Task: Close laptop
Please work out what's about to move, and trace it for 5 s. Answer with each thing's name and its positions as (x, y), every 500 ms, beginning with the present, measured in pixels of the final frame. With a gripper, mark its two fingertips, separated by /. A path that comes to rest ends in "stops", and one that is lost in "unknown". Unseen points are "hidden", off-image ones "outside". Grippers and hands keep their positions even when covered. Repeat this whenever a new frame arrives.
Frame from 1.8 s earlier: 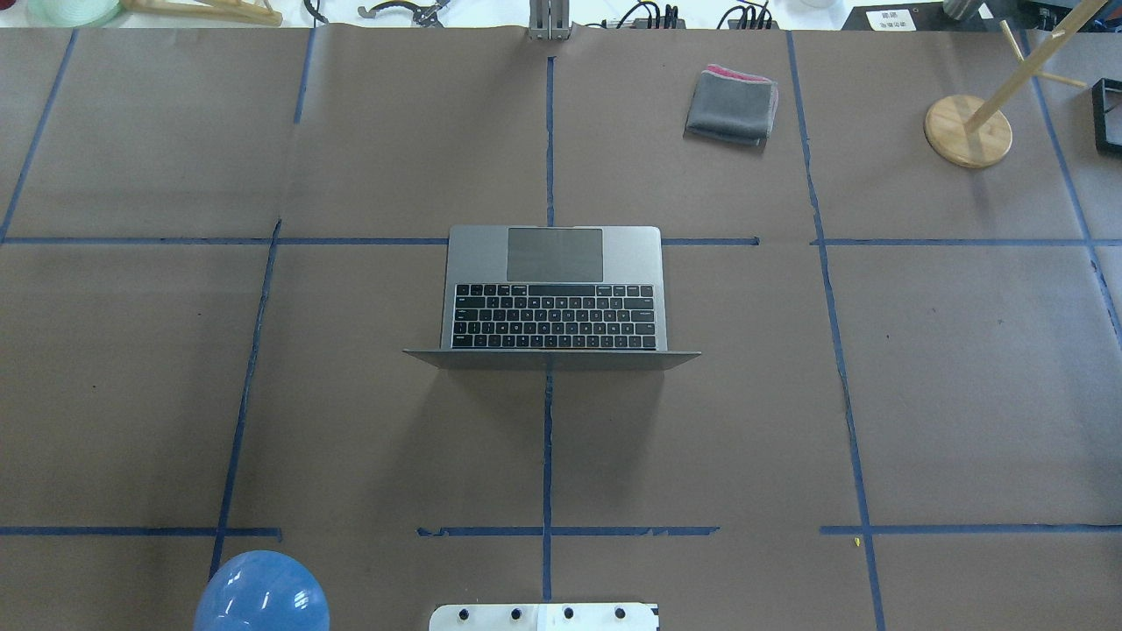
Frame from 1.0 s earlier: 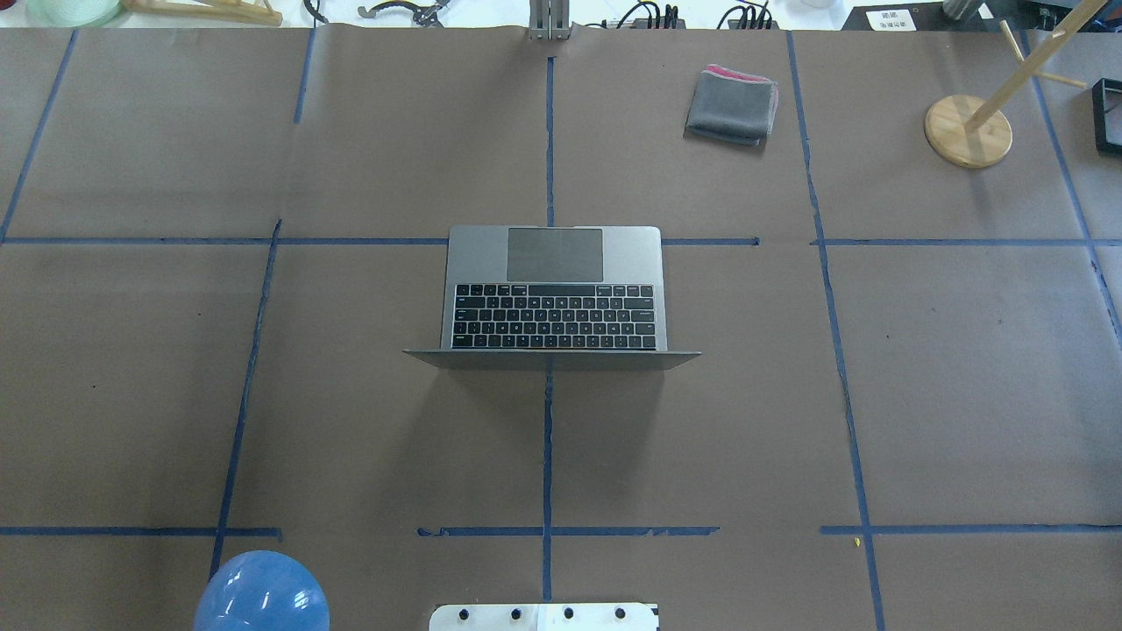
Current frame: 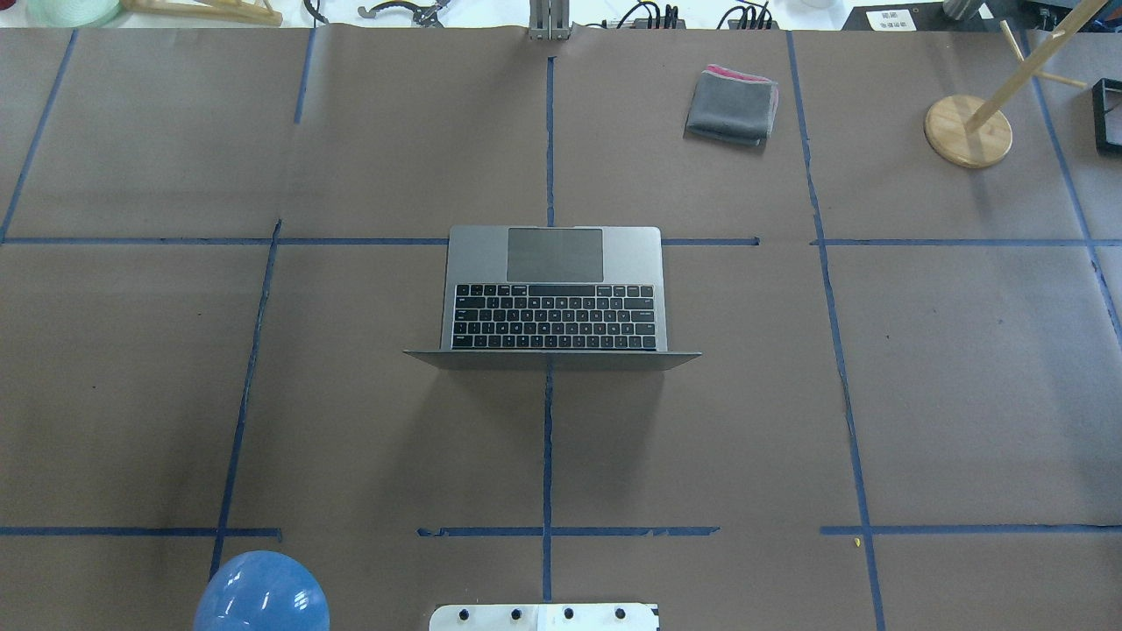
robot's left gripper: outside outside outside/(32, 230) (106, 286)/(169, 279) (217, 340)/(274, 332) (244, 357)/(299, 350) (282, 385)/(327, 382) (357, 417)/(361, 417) (400, 447)/(401, 447) (428, 460)/(428, 460) (435, 455)/(436, 454)
robot's right gripper: outside outside outside outside (1086, 296)/outside (945, 331)/(987, 347) (863, 395)/(892, 399) (806, 437)/(806, 437) (760, 465)/(760, 465) (681, 451)/(681, 451) (661, 435)/(661, 435)

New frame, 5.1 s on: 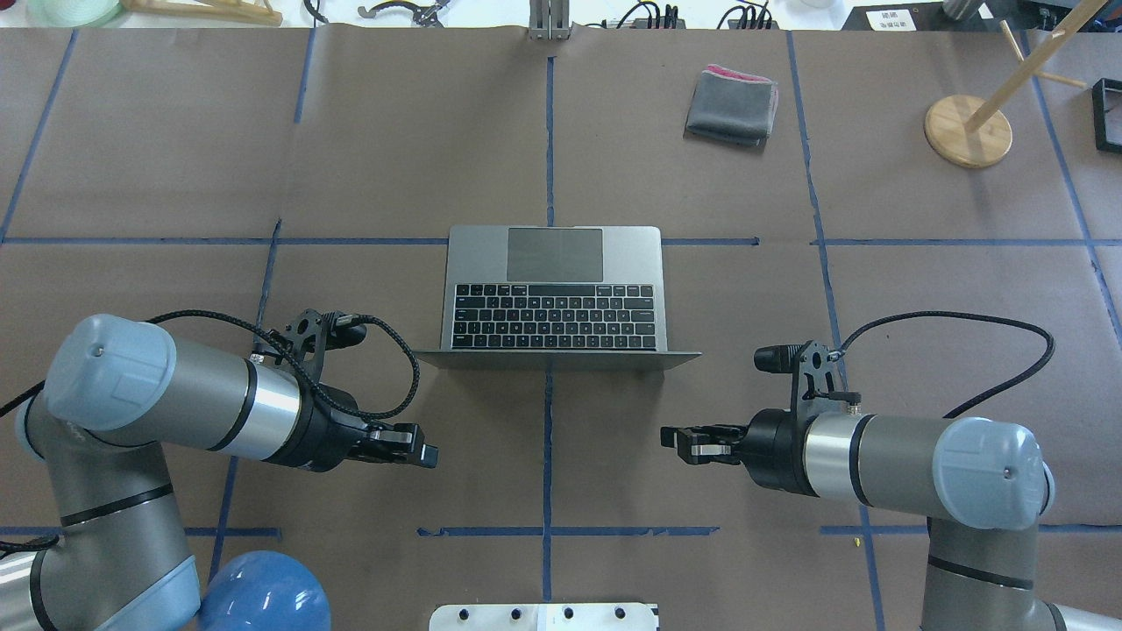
robot's left gripper: (438, 452)/(438, 452) (453, 412)/(454, 412) (452, 376)/(453, 376) (459, 347)/(459, 347) (460, 321)/(461, 321) (458, 313)/(459, 313) (471, 304)/(471, 304) (469, 279)/(469, 279) (466, 270)/(467, 269) (473, 261)/(474, 261) (476, 254)/(477, 253)
robot's right gripper: (660, 432)/(660, 432) (647, 417)/(647, 417) (649, 403)/(649, 403) (621, 369)/(621, 369) (615, 335)/(615, 335) (610, 297)/(610, 297) (617, 272)/(617, 272) (619, 269)/(619, 269) (612, 262)/(612, 262) (617, 247)/(617, 247) (619, 245)/(619, 245)

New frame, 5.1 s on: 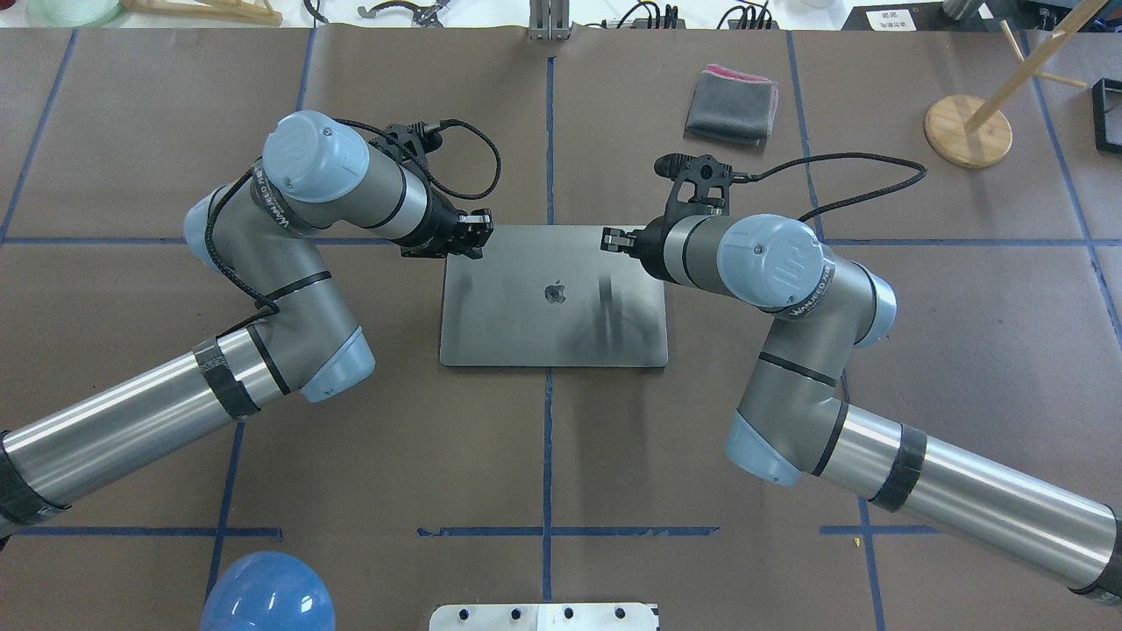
robot's left gripper: (476, 253)/(476, 253) (468, 247)/(469, 247) (460, 253)/(461, 253) (463, 251)/(464, 251) (431, 224)/(459, 215) (305, 172)/(364, 151) (133, 151)/(203, 144) outside outside outside outside
robot's right gripper: (618, 245)/(618, 245) (613, 228)/(613, 228) (613, 222)/(613, 222) (622, 210)/(622, 210) (643, 184)/(667, 191) (744, 169)/(811, 176) (927, 205)/(998, 194) (1102, 241)/outside outside outside outside

